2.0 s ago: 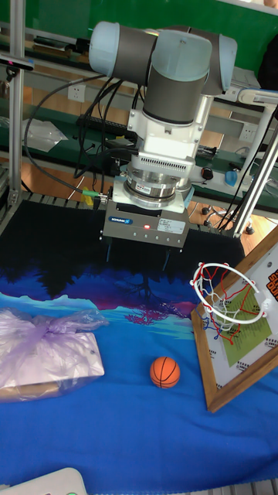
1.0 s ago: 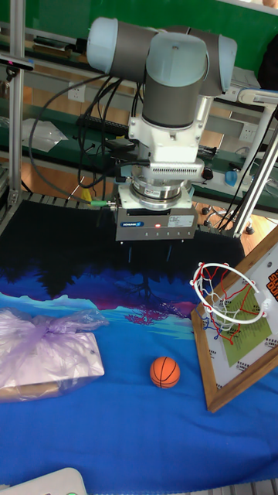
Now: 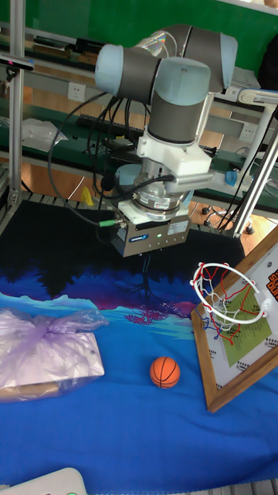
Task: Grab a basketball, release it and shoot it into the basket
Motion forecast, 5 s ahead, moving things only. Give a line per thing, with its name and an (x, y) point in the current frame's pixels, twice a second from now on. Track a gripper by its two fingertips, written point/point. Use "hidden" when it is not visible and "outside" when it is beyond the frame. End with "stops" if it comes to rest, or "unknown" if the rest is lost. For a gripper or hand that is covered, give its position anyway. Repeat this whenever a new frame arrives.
black two-finger parallel gripper: (144, 272)/(147, 271) (142, 255)/(146, 254) (143, 243)/(146, 242) (145, 238)/(149, 237) (145, 263)/(149, 262) (145, 272)/(149, 271) (145, 278)/(148, 277) (134, 323)/(141, 317) (142, 340)/(156, 326) (139, 335)/(152, 320) (139, 334)/(151, 319)

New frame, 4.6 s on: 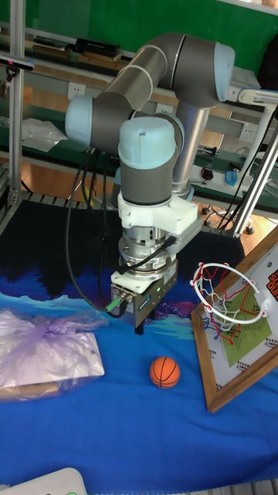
black two-finger parallel gripper: (139, 334)/(152, 318) (139, 334)/(150, 319) (140, 341)/(150, 325) (146, 367)/(155, 348) (152, 375)/(158, 352) (159, 383)/(162, 356) (162, 390)/(164, 358) (162, 397)/(164, 358) (162, 396)/(165, 358) (162, 391)/(166, 359) (161, 386)/(165, 360)

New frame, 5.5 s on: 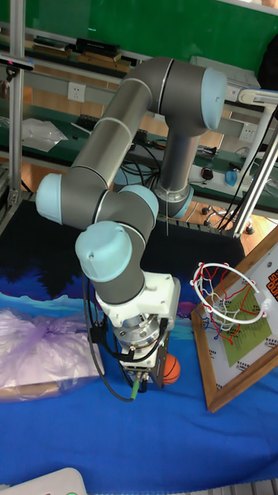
small orange basketball: (165, 369) (170, 362) (167, 345) (174, 320) (182, 294) (177, 291) (171, 297) (167, 301) (168, 302) (172, 306) (171, 286)
black two-finger parallel gripper: (159, 385)/(165, 358) (162, 380)/(170, 352) (158, 363)/(167, 335) (165, 338)/(175, 309) (172, 313)/(182, 284) (168, 307)/(179, 280) (162, 313)/(172, 286) (158, 318)/(168, 290) (157, 319)/(171, 291) (161, 322)/(174, 295) (159, 302)/(174, 273)

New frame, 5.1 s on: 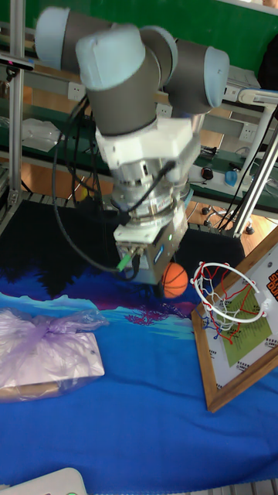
small orange basketball: (171, 280) (196, 265) (225, 258) (236, 266) (238, 273) (231, 278) (234, 278) (238, 275) (242, 273) (240, 271) (209, 316)
black two-finger parallel gripper: (159, 297)/(174, 267) (185, 282)/(199, 253) (214, 274)/(227, 246) (226, 283)/(239, 254) (227, 290)/(240, 262) (220, 295)/(233, 267) (223, 294)/(237, 267) (227, 292)/(241, 264) (231, 289)/(245, 261) (229, 287)/(243, 260) (232, 292)/(244, 263)

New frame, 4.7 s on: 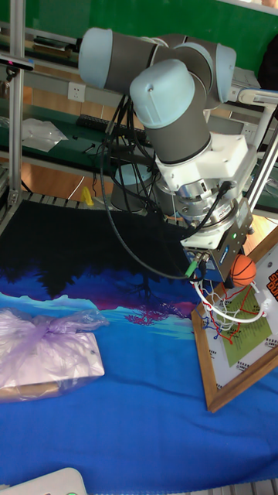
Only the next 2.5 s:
small orange basketball: (240, 271) (189, 347) (79, 282) (64, 256) (73, 240) (83, 224)
black two-finger parallel gripper: (229, 287)/(243, 259) (234, 295)/(245, 265) (233, 292)/(244, 262) (224, 289)/(239, 260) (214, 287)/(233, 258) (203, 284)/(227, 256)

